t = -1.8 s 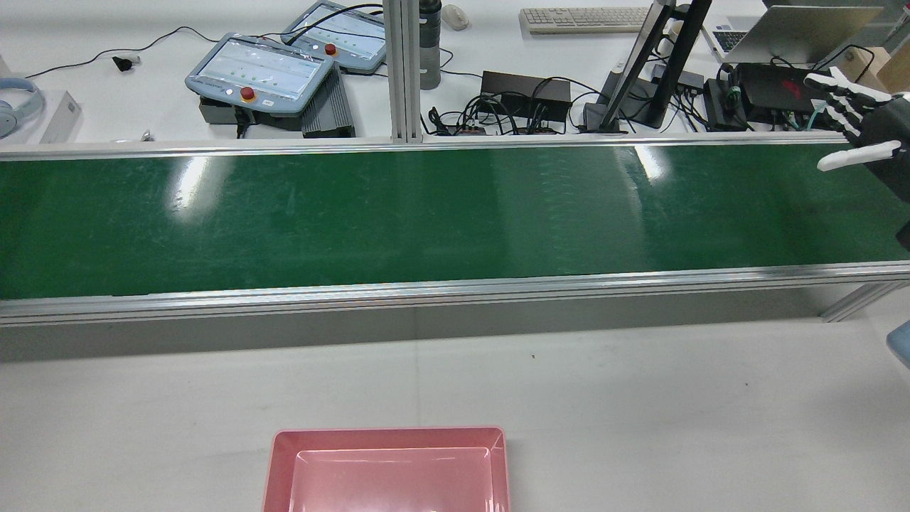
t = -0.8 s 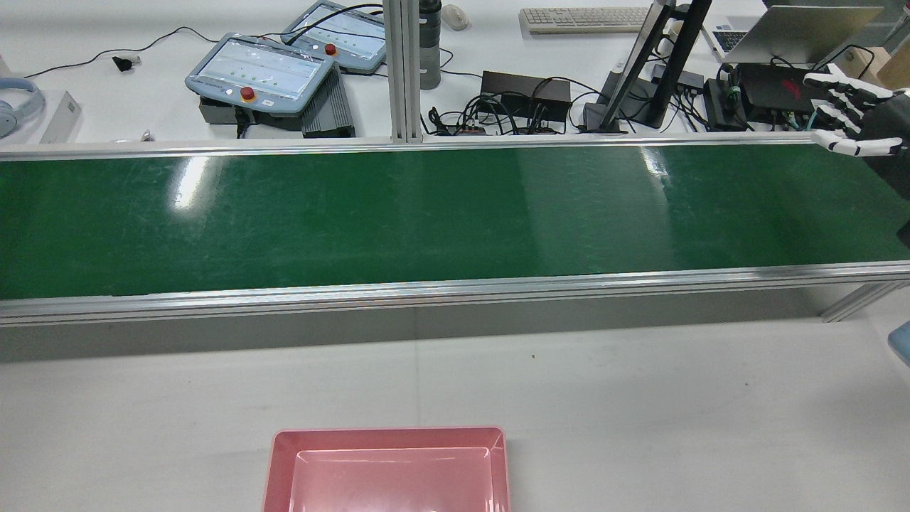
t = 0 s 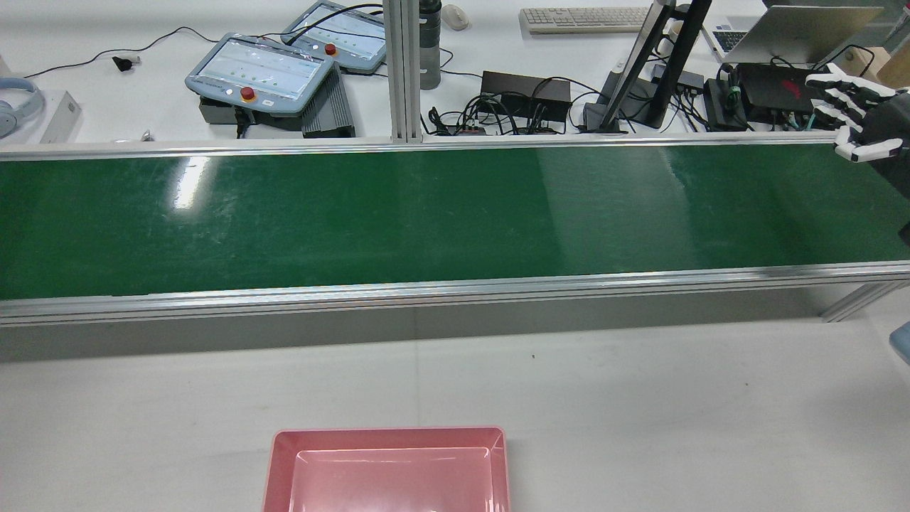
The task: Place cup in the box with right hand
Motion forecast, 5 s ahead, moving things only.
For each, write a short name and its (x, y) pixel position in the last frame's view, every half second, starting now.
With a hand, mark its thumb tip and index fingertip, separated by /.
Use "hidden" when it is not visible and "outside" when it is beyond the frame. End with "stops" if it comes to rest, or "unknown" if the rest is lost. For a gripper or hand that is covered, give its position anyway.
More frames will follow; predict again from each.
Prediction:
five-fingered robot hand: (843, 129)/(806, 80) (826, 152)/(811, 72) (840, 147)/(821, 76) (842, 134)/(815, 78) (839, 127)/(807, 87) (829, 130)/(812, 111) stops

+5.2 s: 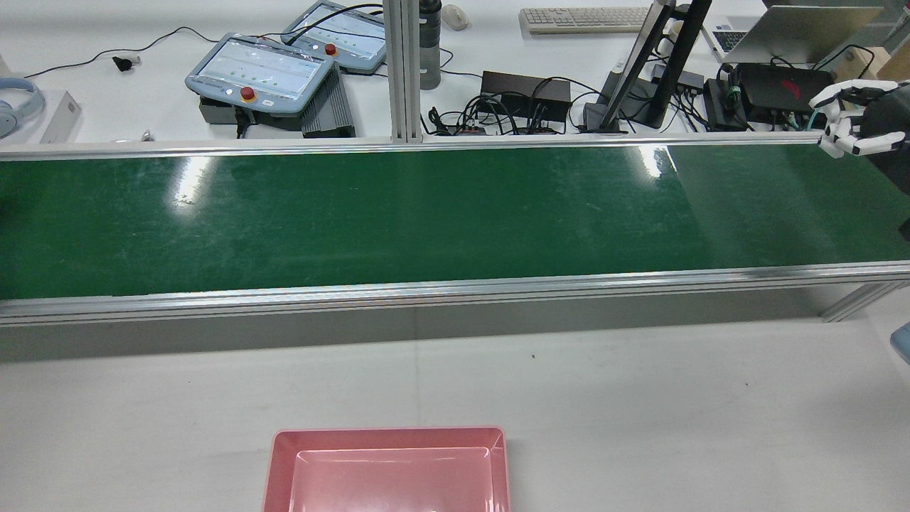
light blue plastic cup: hidden (1, 213) (3, 205) (9, 201) (17, 198) (32, 197) (46, 197) (62, 196) (79, 195) (96, 195) (114, 194)

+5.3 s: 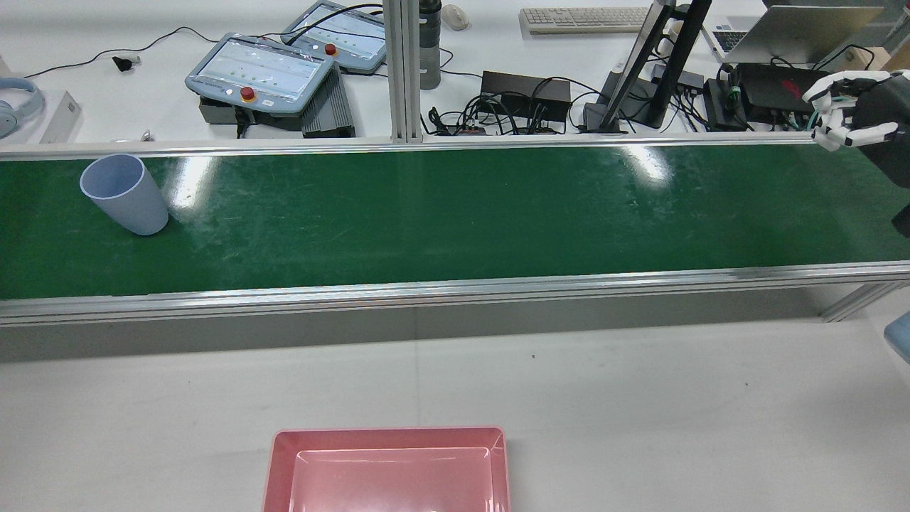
light blue plastic cup: (125, 193) (142, 193) (158, 193) (175, 193) (192, 192) (208, 192) (226, 191) (243, 191) (259, 190) (276, 189) (292, 189)

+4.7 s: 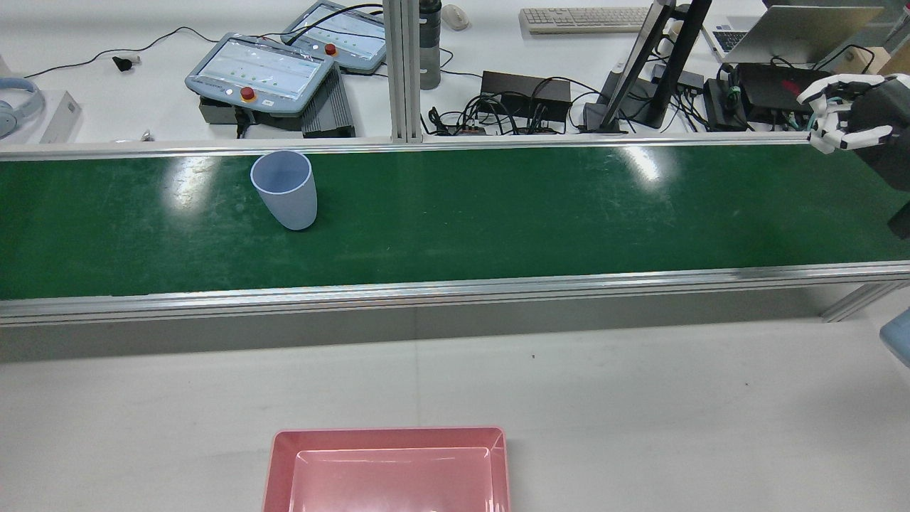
light blue plastic cup: (284, 189) (300, 189) (315, 188) (331, 188) (347, 187) (363, 186) (380, 186) (396, 186) (413, 185) (429, 185) (445, 184)
five-fingered robot hand: (816, 124)/(798, 101) (816, 124)/(796, 101) (816, 124)/(796, 101) (816, 124)/(796, 101) (816, 124)/(796, 101) (816, 124)/(796, 101) (816, 124)/(796, 101) (816, 124)/(796, 101) (816, 124)/(796, 101) (815, 125)/(796, 89) (814, 128)/(796, 72)

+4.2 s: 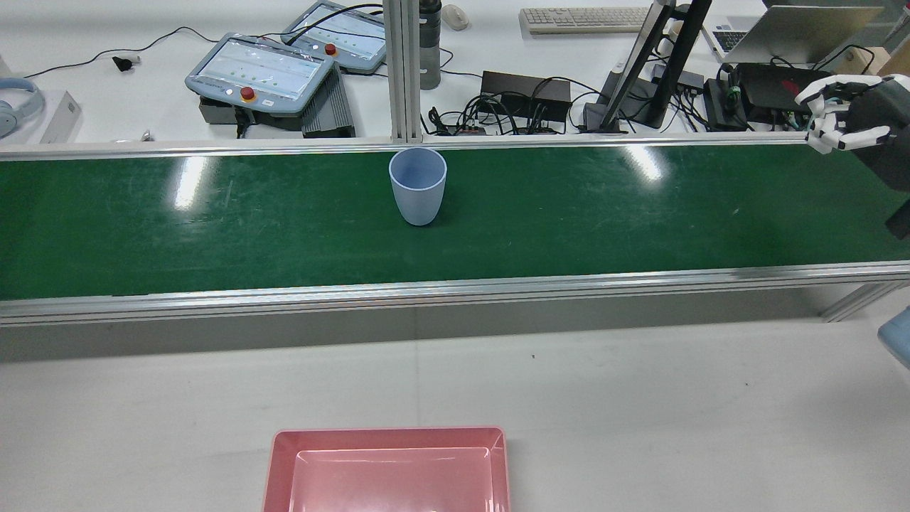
light blue plastic cup: (418, 185) (434, 184) (450, 184) (466, 183) (482, 183) (498, 182) (513, 182) (529, 182) (544, 182) (559, 181) (575, 181)
five-fingered robot hand: (816, 124)/(796, 101) (815, 126)/(796, 84) (813, 128)/(796, 67) (812, 131)/(796, 50) (771, 143)/(752, 60) (729, 155)/(708, 70) (694, 168)/(670, 80) (666, 180)/(640, 91) (639, 179)/(622, 98) (616, 195)/(596, 111) (596, 207)/(575, 122)

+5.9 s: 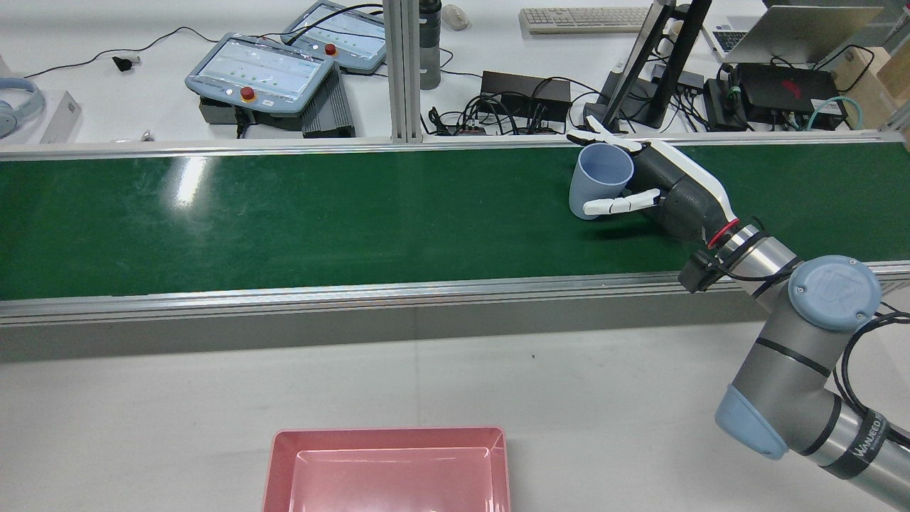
light blue plastic cup: (600, 179) (608, 177) (612, 166) (600, 141) (481, 272) (423, 420) (411, 472) (402, 477) (377, 486) (326, 502) (307, 506)
five-fingered robot hand: (584, 209)/(569, 132) (583, 197)/(570, 140) (584, 192)/(569, 146) (560, 176)/(543, 121) (454, 315)/(424, 261) (404, 467)/(366, 416) (429, 511)/(354, 462) (423, 511)/(340, 424) (419, 509)/(339, 414) (452, 434)/(393, 302) (624, 185)/(574, 131)

